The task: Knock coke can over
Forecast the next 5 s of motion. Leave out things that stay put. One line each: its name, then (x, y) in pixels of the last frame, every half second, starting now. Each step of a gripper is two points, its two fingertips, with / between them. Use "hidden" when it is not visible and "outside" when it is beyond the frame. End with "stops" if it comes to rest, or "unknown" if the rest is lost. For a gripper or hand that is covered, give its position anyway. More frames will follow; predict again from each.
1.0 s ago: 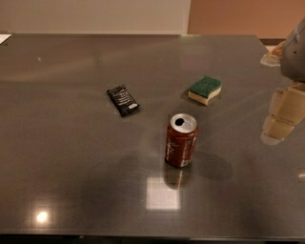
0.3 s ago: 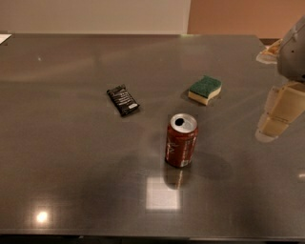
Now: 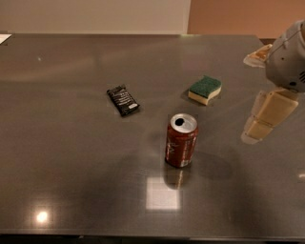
red coke can: (181, 141) (181, 141) (181, 141) (181, 141) (181, 141) (181, 141) (183, 137) (187, 131) (191, 127) (201, 118) (205, 117)
robot gripper: (247, 140)/(245, 61) (222, 146)/(222, 69) (203, 156)/(201, 81) (192, 168)/(186, 93) (186, 174)/(177, 100) (175, 157)/(172, 116) (173, 146)/(172, 116) (176, 139)/(176, 109) (180, 136)/(179, 106) (191, 129)/(187, 100) (196, 129)/(191, 100)

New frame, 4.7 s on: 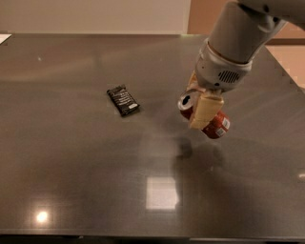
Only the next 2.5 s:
red coke can: (204, 114) (206, 118) (208, 121) (203, 125) (191, 126) (180, 125)
robot gripper: (194, 127)/(189, 98) (198, 131)/(192, 101) (201, 135)/(194, 104) (196, 139)/(190, 108) (196, 150)/(182, 104) (198, 159)/(175, 99)

